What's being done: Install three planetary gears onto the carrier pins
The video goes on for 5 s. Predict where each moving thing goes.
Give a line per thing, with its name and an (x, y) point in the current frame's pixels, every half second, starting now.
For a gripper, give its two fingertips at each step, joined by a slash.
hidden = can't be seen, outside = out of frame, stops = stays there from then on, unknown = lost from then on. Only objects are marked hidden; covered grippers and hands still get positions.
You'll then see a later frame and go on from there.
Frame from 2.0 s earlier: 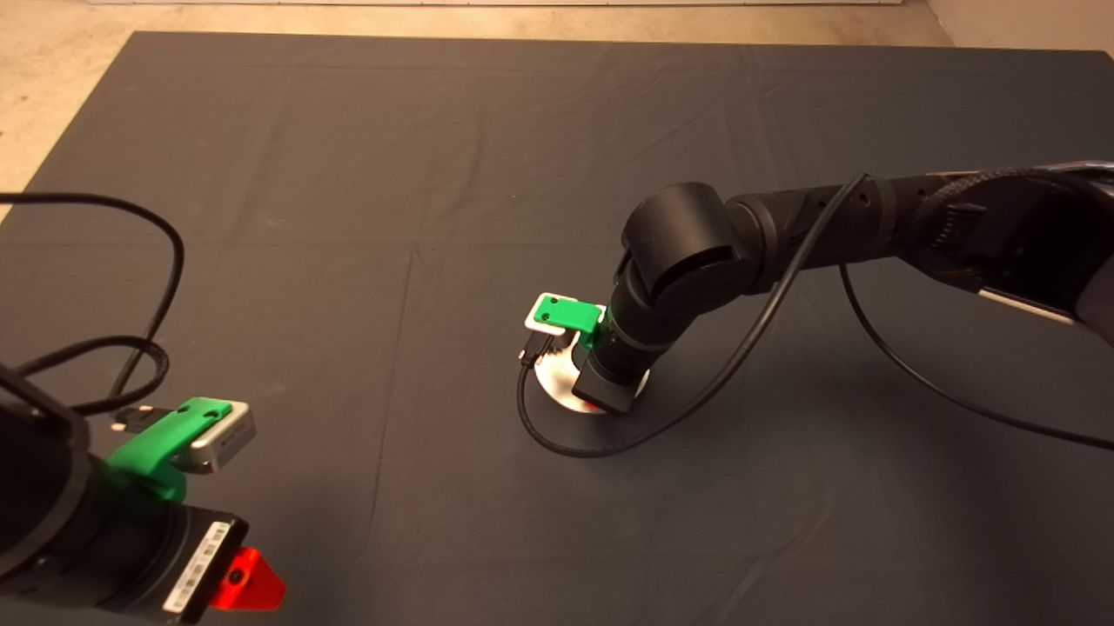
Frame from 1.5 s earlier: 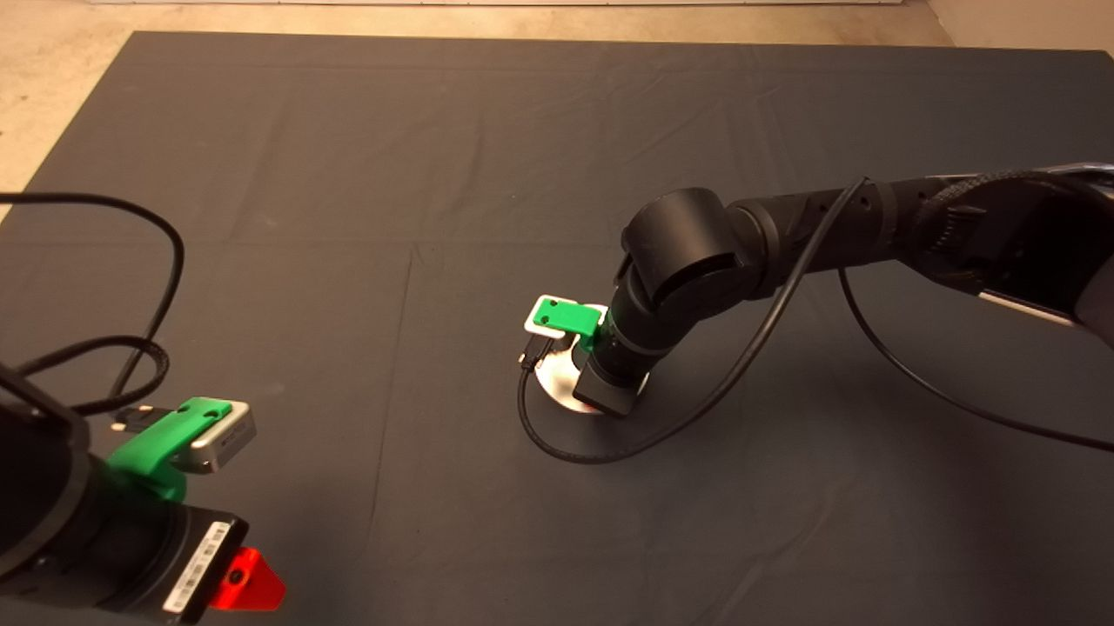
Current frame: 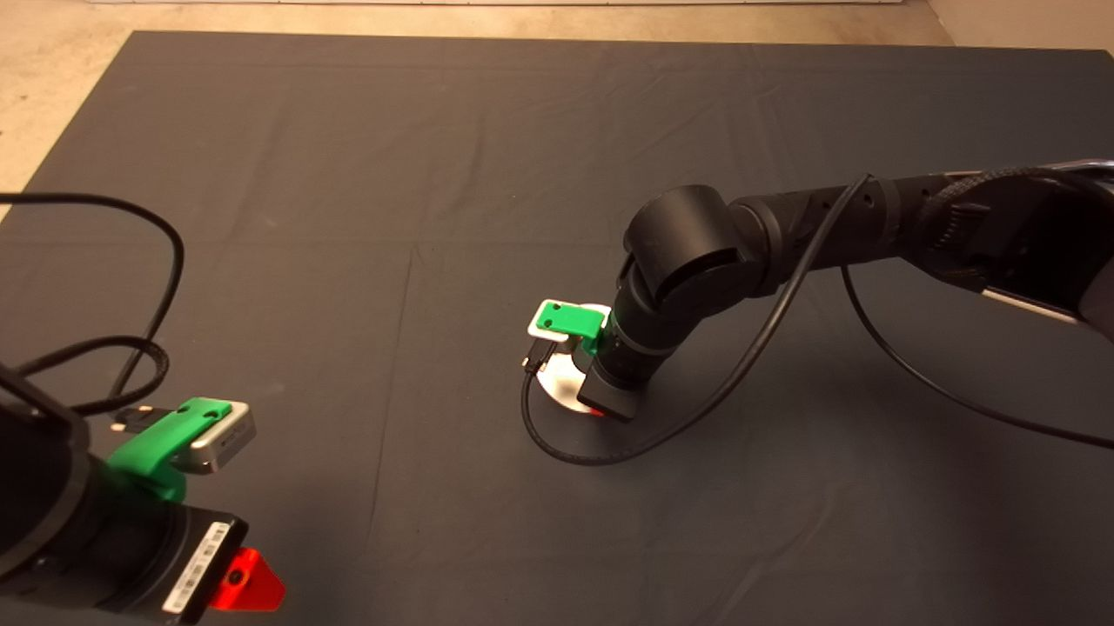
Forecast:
robot's right gripper: (597, 404)/(607, 380) (597, 404)/(608, 380) (597, 404)/(607, 380) (598, 405)/(608, 381) (598, 401)/(608, 378) (596, 399)/(607, 376) (593, 397)/(604, 373) (589, 395)/(600, 371) (589, 394)/(600, 371) (587, 390)/(598, 367) (586, 372)/(598, 349)

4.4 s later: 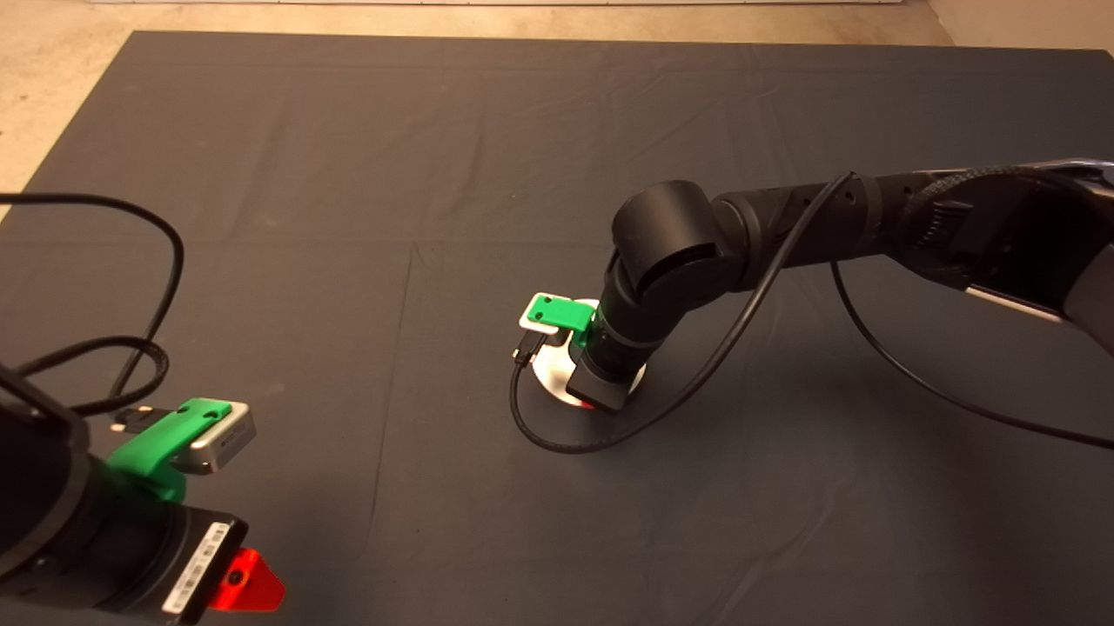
robot's left gripper: (153, 587)/(265, 602) (153, 587)/(265, 602) (154, 587)/(265, 602) (154, 587)/(265, 602) (154, 587)/(265, 602) (154, 587)/(265, 602) (154, 586)/(264, 603) (140, 590)/(251, 606) (118, 596)/(230, 610) stops

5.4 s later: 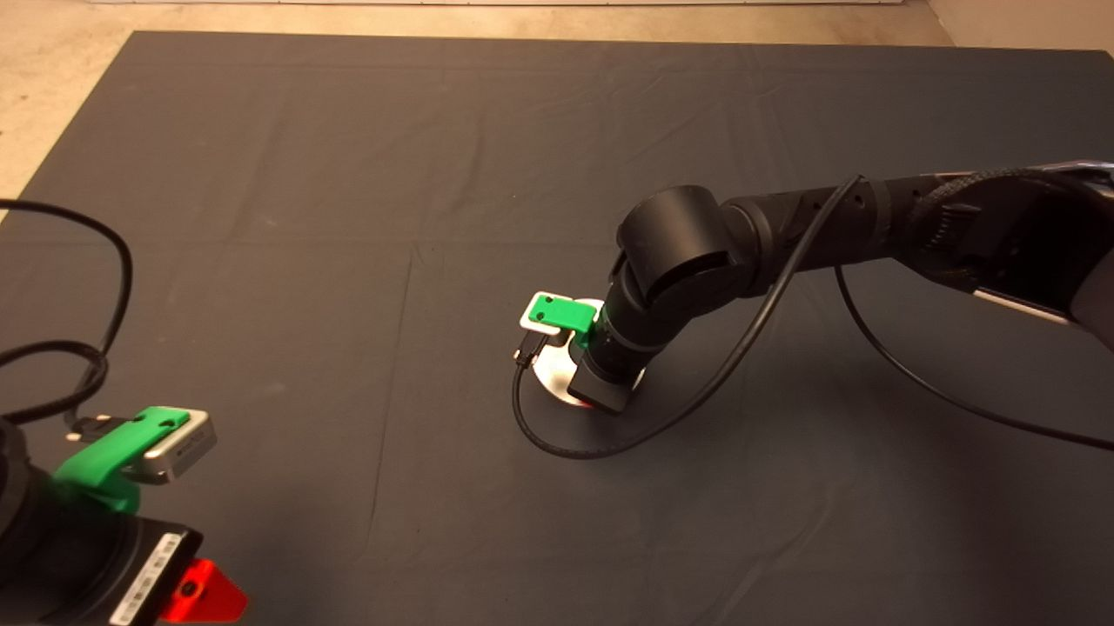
robot's right gripper: (588, 394)/(599, 370) (589, 397)/(600, 373) (589, 400)/(600, 376) (589, 400)/(600, 376) (592, 397)/(603, 373) (593, 395)/(604, 372) (593, 396)/(604, 372) (604, 407)/(614, 383) (600, 411)/(611, 387) stops

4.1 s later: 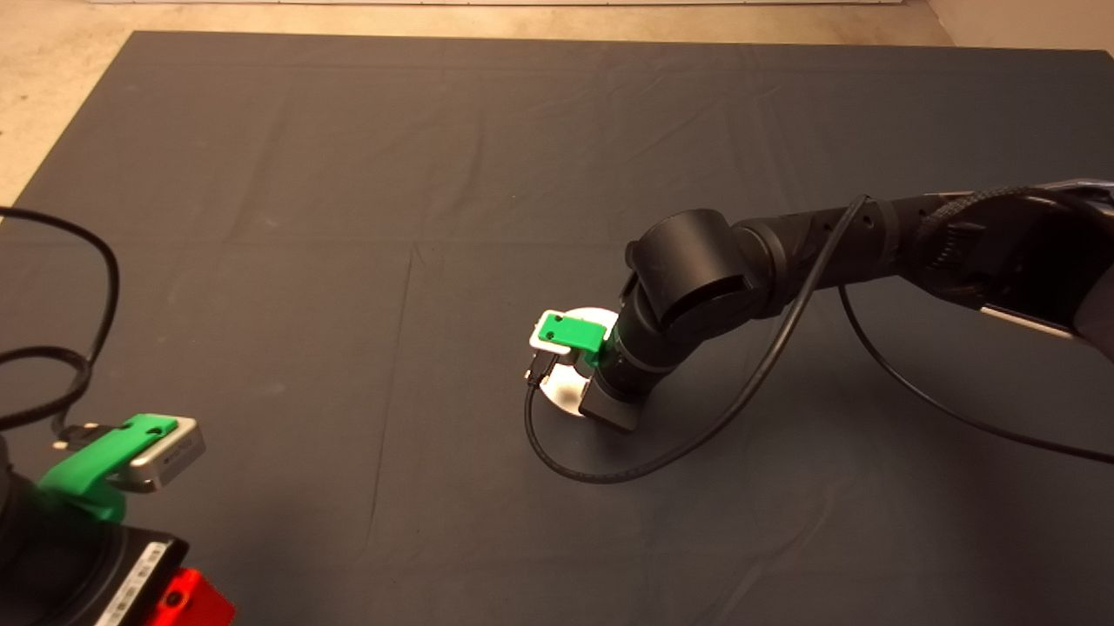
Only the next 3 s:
robot's right gripper: (598, 413)/(608, 388) (597, 414)/(608, 389) (596, 418)/(607, 390) (595, 422)/(608, 389) (592, 426)/(608, 387) (611, 378)/(631, 332) (696, 340)/(736, 290)

